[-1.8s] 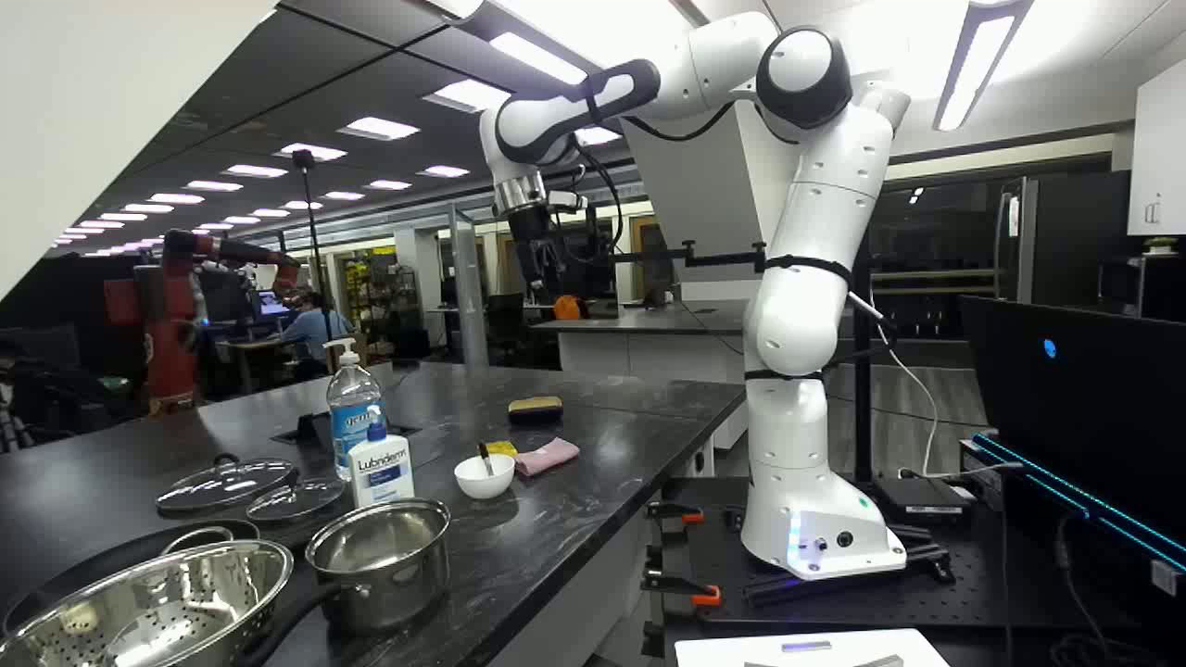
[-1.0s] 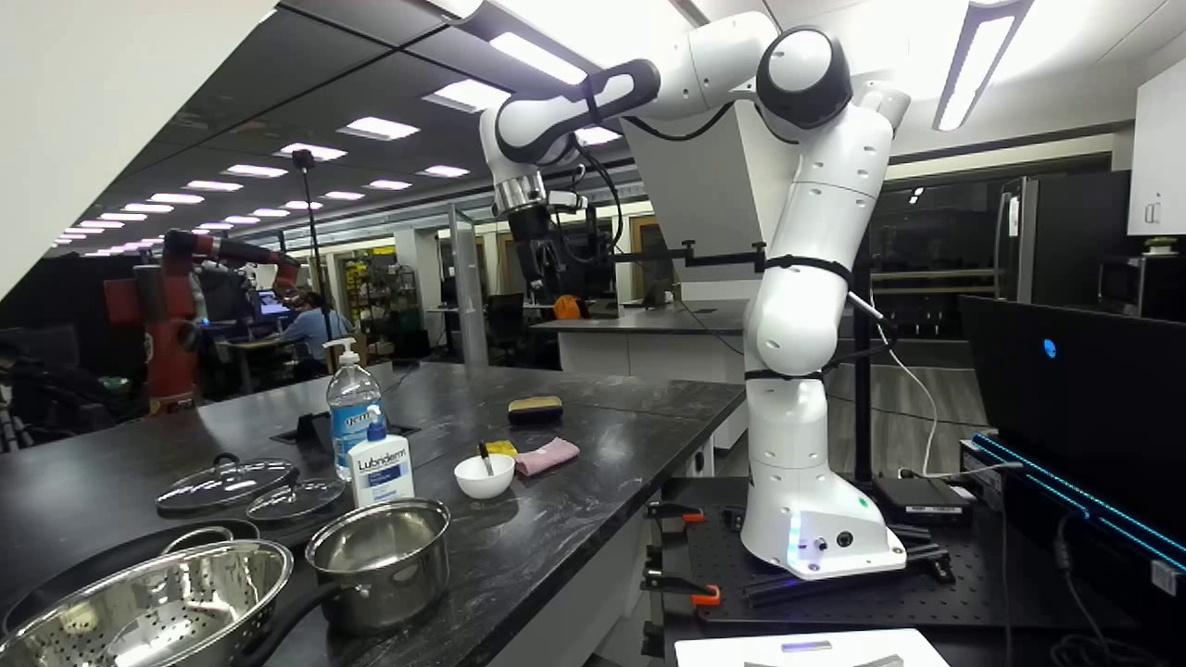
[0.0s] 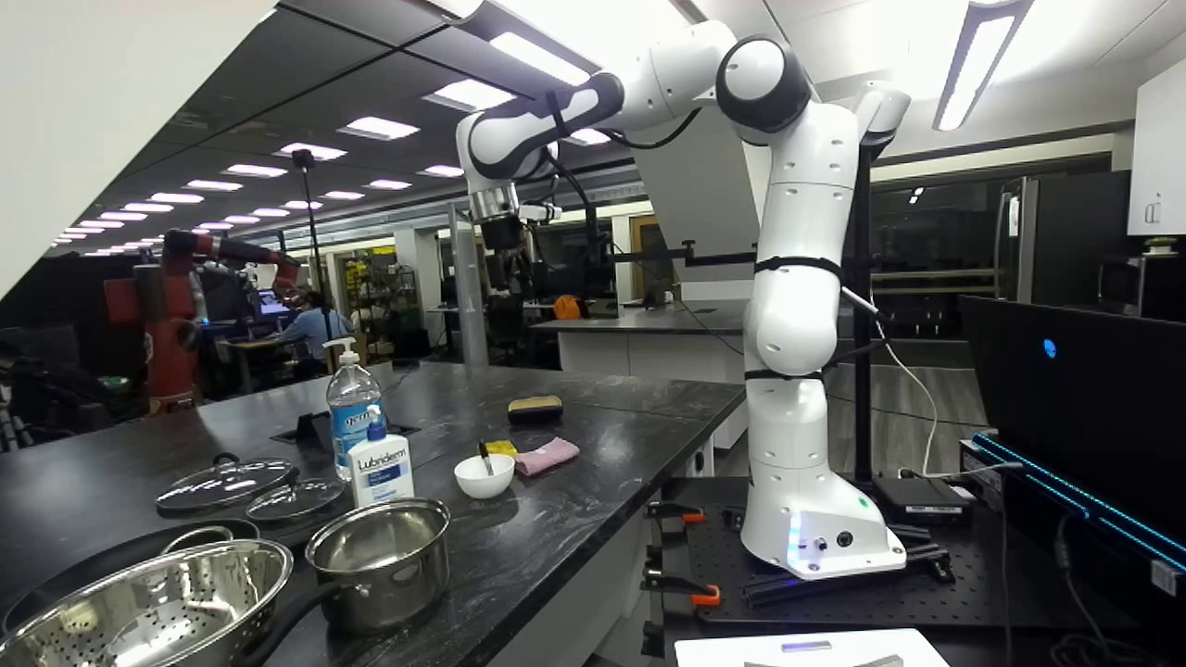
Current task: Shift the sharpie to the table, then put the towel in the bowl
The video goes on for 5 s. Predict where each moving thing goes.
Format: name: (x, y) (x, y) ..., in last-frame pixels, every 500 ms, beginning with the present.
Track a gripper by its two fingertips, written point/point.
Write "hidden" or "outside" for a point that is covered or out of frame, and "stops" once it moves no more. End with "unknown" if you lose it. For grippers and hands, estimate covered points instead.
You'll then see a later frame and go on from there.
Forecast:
gripper: (526, 301)/(510, 309) (493, 309)/(472, 318) (469, 311)/(445, 321) (470, 321)/(443, 333) (473, 340)/(445, 353) (488, 365)/(462, 382) (501, 378)/(475, 398) (507, 392)/(480, 414) (507, 403)/(479, 426) (507, 415)/(480, 440) (509, 425)/(484, 451)

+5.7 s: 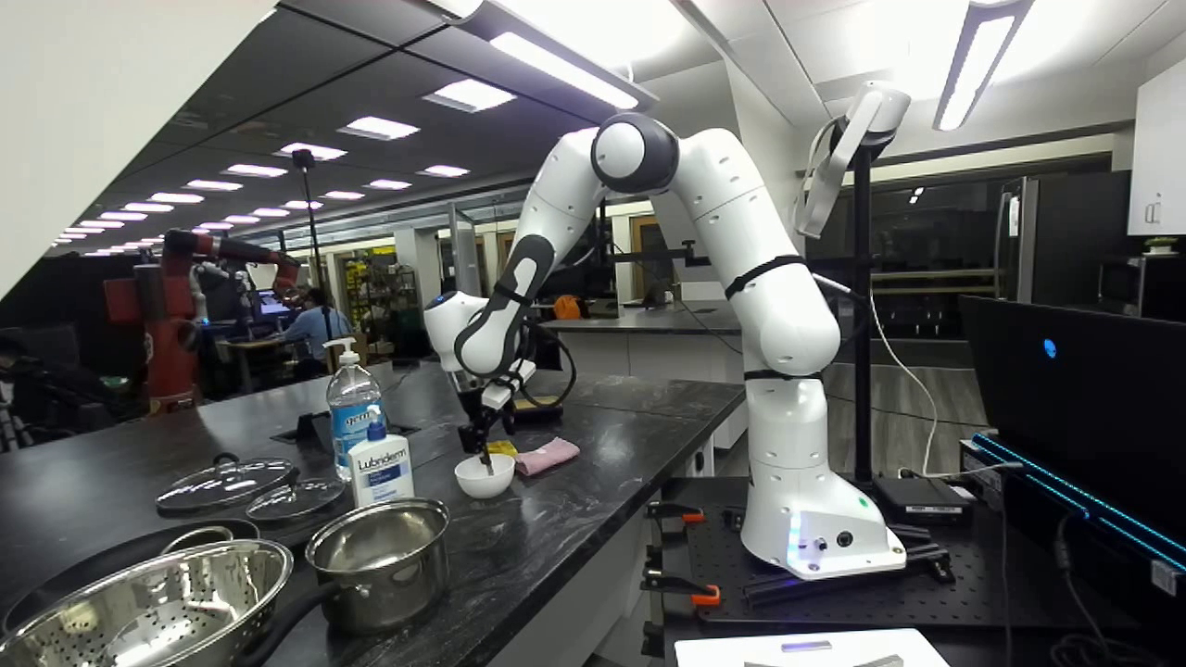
sharpie marker: (486, 461) (486, 461) (487, 461) (493, 463) (500, 456) (505, 447) (506, 443) (506, 441) (500, 408) (528, 378) (550, 376)
gripper: (509, 435)/(487, 461) (505, 441)/(485, 468) (499, 450)/(487, 470) (495, 458)/(492, 464) (495, 450)/(492, 456) (493, 444)/(491, 449) (502, 444)/(500, 449) (501, 436)/(499, 442) (495, 402)/(492, 407) (522, 369)/(518, 373) (547, 368)/(543, 371)

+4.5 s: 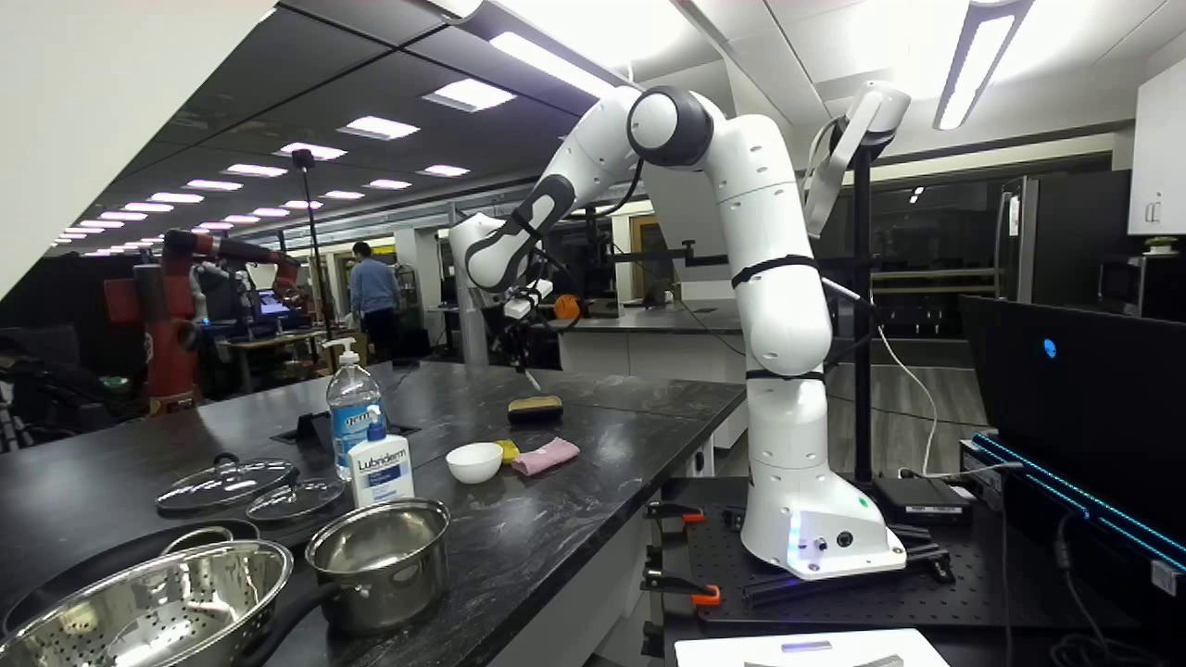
sharpie marker: (530, 376) (552, 377) (570, 393) (579, 405) (584, 414) (584, 417) (584, 419) (585, 428) (586, 436) stops
gripper: (524, 368)/(521, 372) (548, 369)/(543, 372) (566, 385)/(561, 388) (582, 401)/(577, 404) (584, 410)/(579, 413) (583, 411)/(578, 414) (583, 411)/(578, 414) (583, 411)/(578, 414) (590, 406)/(570, 417) (587, 392)/(562, 410) (551, 363)/(529, 379)

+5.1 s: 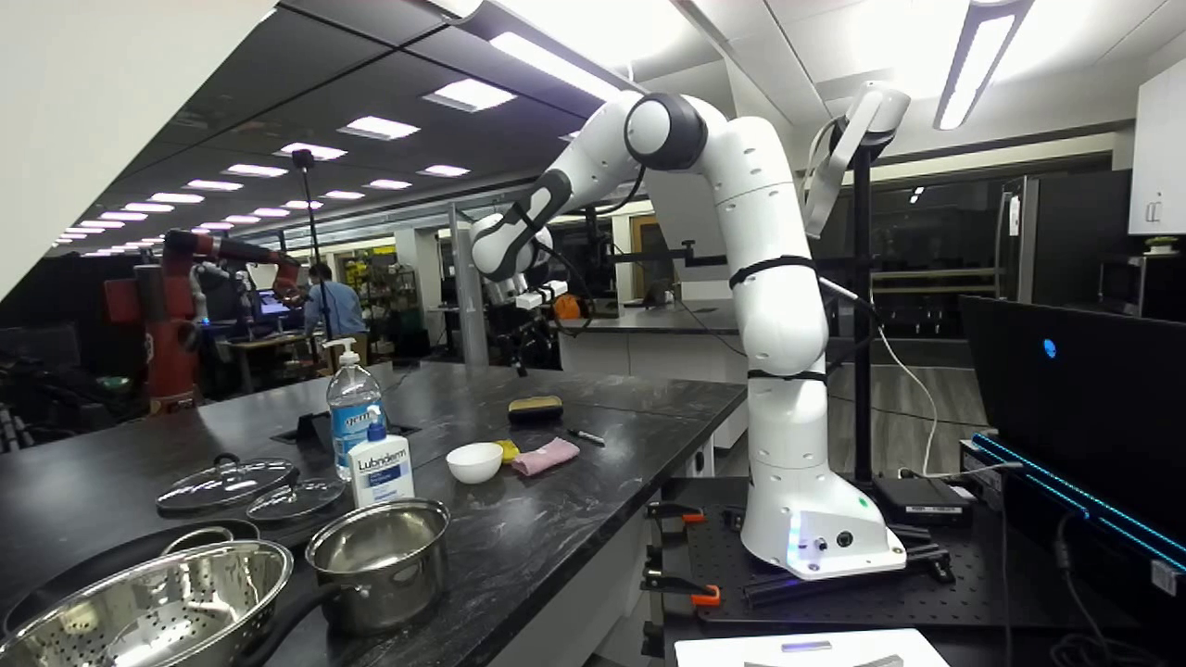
gripper: (548, 361)/(525, 376) (537, 372)/(515, 380) (552, 392)/(538, 403) (561, 406)/(563, 414) (575, 401)/(592, 404) (564, 386)/(586, 393) (546, 400)/(567, 411) (536, 418)/(557, 430) (533, 425)/(552, 437) (530, 438)/(550, 449) (521, 445)/(538, 454)

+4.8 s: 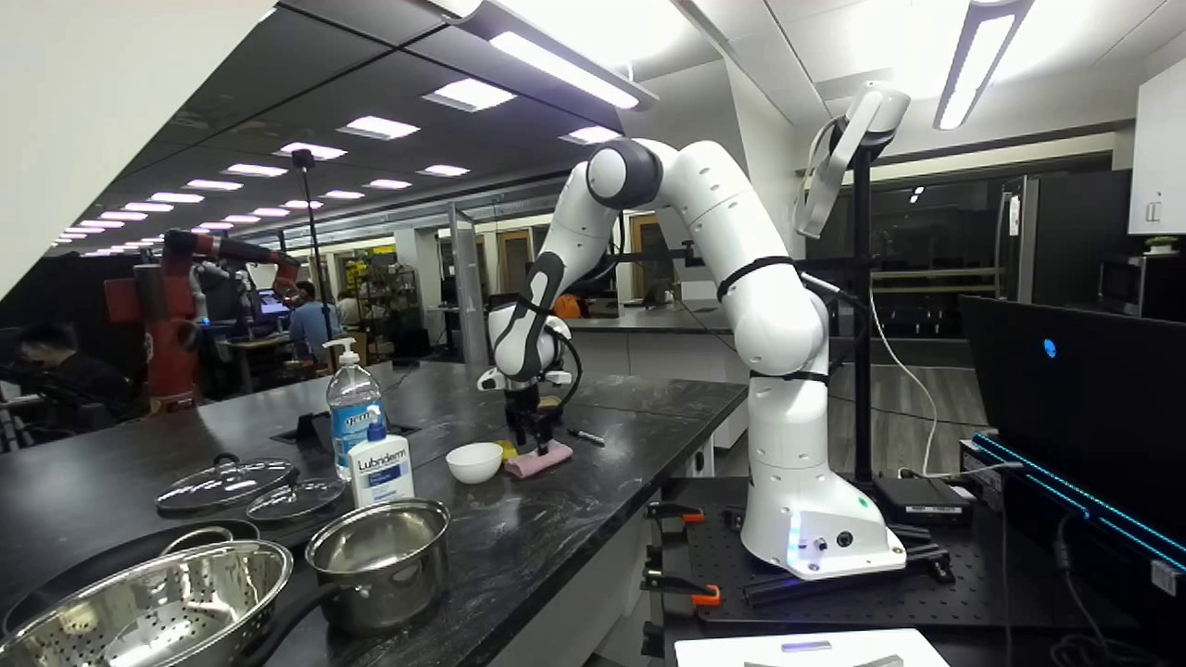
pink towel: (539, 458) (527, 456) (520, 454) (514, 428) (504, 411) (492, 396) (488, 398) (490, 415) (487, 424) (479, 428) (467, 435)
gripper: (523, 444)/(544, 455) (519, 446)/(529, 451) (518, 447)/(519, 448) (516, 420)/(516, 421) (512, 381)/(512, 382) (498, 379)/(498, 380) (492, 383)/(492, 385) (494, 401)/(494, 402) (492, 414)/(492, 415) (483, 414)/(483, 416) (472, 420)/(471, 422)

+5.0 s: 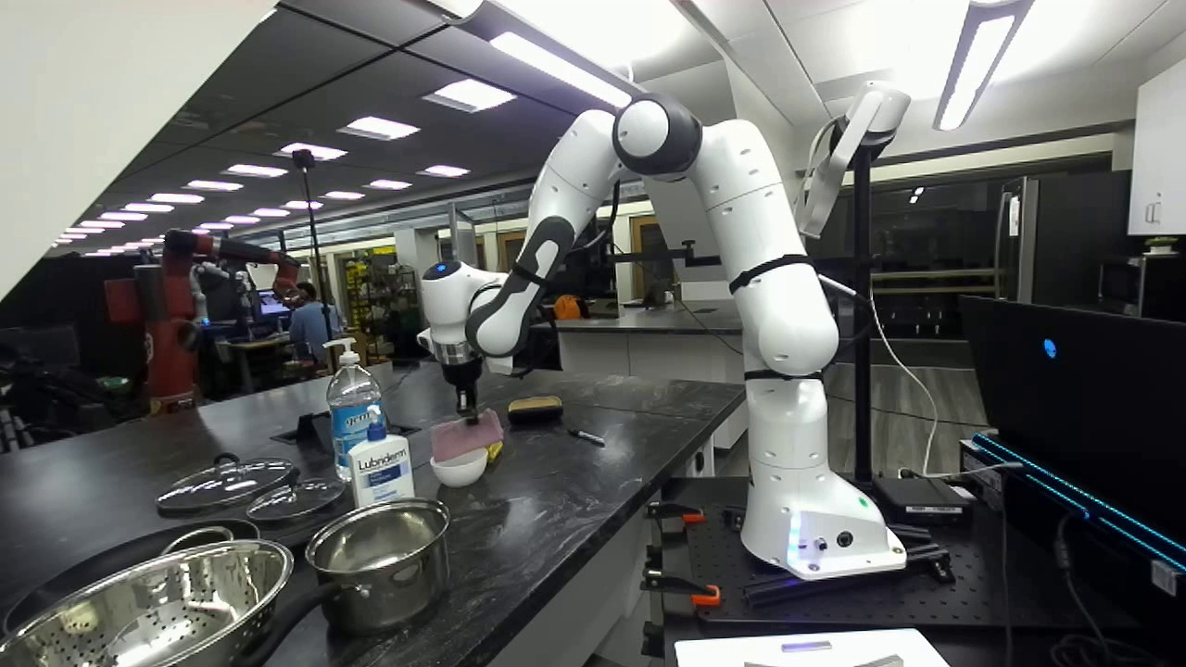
gripper: (472, 420)/(471, 422) (460, 428)/(459, 430) (466, 428)/(465, 439) (470, 418)/(467, 446) (473, 408)/(464, 435) (474, 364)/(457, 385) (487, 329)/(466, 346) (521, 304)/(499, 318) (542, 307)/(529, 311) (549, 308)/(540, 311) (549, 309)/(540, 311)

